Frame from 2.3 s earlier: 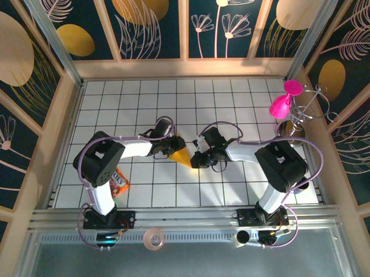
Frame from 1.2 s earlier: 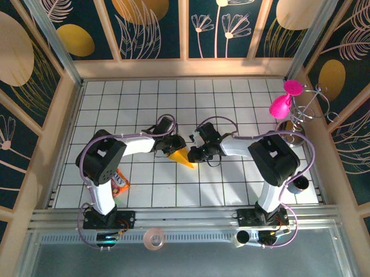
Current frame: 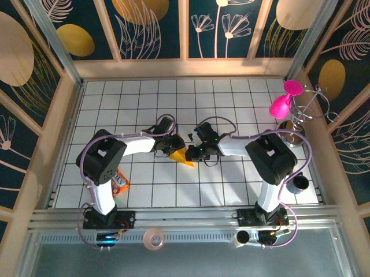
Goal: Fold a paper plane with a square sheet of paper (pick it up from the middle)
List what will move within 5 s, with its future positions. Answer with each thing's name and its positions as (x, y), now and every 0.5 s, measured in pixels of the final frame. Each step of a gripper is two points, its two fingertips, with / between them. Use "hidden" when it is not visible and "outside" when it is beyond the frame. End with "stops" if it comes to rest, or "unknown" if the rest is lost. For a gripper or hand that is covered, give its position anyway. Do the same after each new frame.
robot's left gripper: (178, 148)/(181, 146) (178, 148)/(181, 146) (178, 147)/(181, 146) (179, 147)/(181, 145) (177, 146)/(180, 144) (178, 146)/(181, 145) (179, 145)/(180, 144) (185, 151)/(186, 151) (184, 155)/(185, 155) (180, 151)/(181, 150) (170, 141)/(171, 140)
robot's right gripper: (186, 159)/(186, 159) (192, 166)/(192, 166) (188, 156)/(188, 156) (187, 157)/(187, 157) (187, 155)/(187, 155) (189, 160)/(189, 160) stops

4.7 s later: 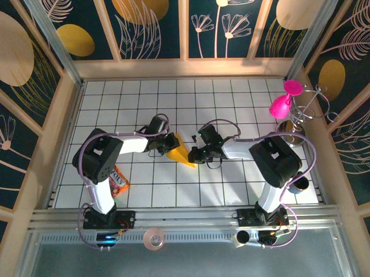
orange folded paper: (177, 150) (177, 150) (177, 150) (180, 150) (180, 150) (180, 147) (178, 138) (176, 129) (174, 122) (173, 121) (155, 115)
robot's left gripper: (176, 146)/(177, 145) (168, 139)/(169, 138) (152, 128)/(154, 127) (161, 144)/(167, 140) (162, 145)/(167, 140) (163, 143)/(167, 138) (168, 135)/(172, 130) (175, 131)/(177, 129) (177, 128)/(178, 127) (176, 129)/(176, 129) (162, 123)/(162, 123)
robot's right gripper: (190, 161)/(190, 161) (190, 161)/(190, 161) (190, 160)/(190, 160) (187, 143)/(192, 144) (182, 145)/(186, 146) (184, 142)/(184, 142) (182, 124)/(182, 124) (179, 121)/(179, 121) (179, 120)/(180, 120) (190, 114)/(193, 116) (206, 115)/(211, 117)

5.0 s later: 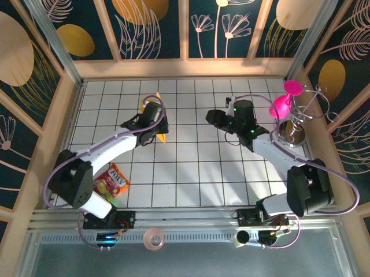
orange folded paper: (155, 115) (167, 125) (172, 136) (174, 136) (177, 137) (183, 140) (189, 142) (191, 143) (192, 143) (192, 143) (195, 142)
robot's left gripper: (161, 123)/(162, 123) (166, 134)/(166, 134) (169, 138)/(175, 140) (184, 143)/(193, 143) (162, 137)/(173, 133) (166, 138)/(176, 136) (179, 146)/(185, 143) (181, 148)/(186, 145) (181, 148)/(186, 145) (181, 148)/(186, 144) (178, 142)/(189, 140)
robot's right gripper: (206, 115)/(211, 117) (218, 120)/(224, 123) (221, 120)/(226, 123) (222, 119)/(228, 123) (211, 126)/(218, 129) (206, 129)/(212, 133) (201, 141)/(207, 147) (196, 149)/(200, 154) (194, 147)/(197, 152) (194, 145)/(195, 147) (196, 144)/(196, 144)

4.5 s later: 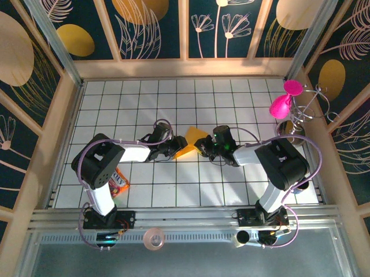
orange folded paper: (192, 143) (195, 142) (198, 140) (200, 140) (200, 140) (202, 141) (204, 143) stops
robot's left gripper: (181, 148)/(186, 144) (178, 142)/(189, 140) (180, 143)/(192, 149) (187, 146)/(194, 154) (190, 148)/(194, 153) (192, 151)/(194, 154) (195, 156)/(196, 158) (196, 157)/(198, 158) (198, 156)/(199, 156) stops
robot's right gripper: (194, 145)/(195, 147) (196, 144)/(196, 144) (202, 143)/(202, 143) (202, 144)/(202, 144) (201, 144)/(201, 144) (201, 140)/(205, 147) (214, 134)/(218, 141) (214, 138)/(220, 144) (208, 147)/(214, 151) (204, 145)/(211, 148) (204, 145)/(210, 148)

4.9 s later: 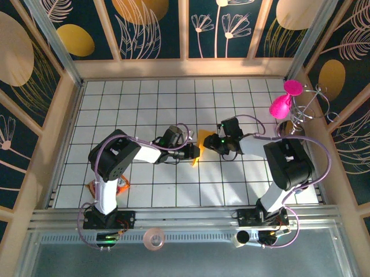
orange folded paper: (205, 144) (202, 142) (199, 139) (197, 138) (198, 139) (203, 145) stops
robot's left gripper: (200, 154)/(201, 154) (193, 153)/(197, 153) (191, 151)/(197, 152) (191, 146)/(199, 149) (193, 149)/(194, 150) (198, 152)/(198, 152) (201, 156)/(201, 156) (202, 157)/(202, 157) (202, 155)/(202, 155) (197, 155)/(200, 154) (193, 157)/(199, 157)

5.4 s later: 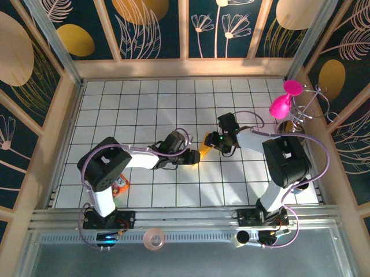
robot's right gripper: (206, 145)/(215, 149) (208, 145)/(215, 149) (208, 146)/(215, 149) (208, 146)/(215, 149) (206, 140)/(213, 143) (199, 143)/(203, 145) (202, 145)/(207, 147) (202, 145)/(206, 147) (201, 144)/(205, 146) stops

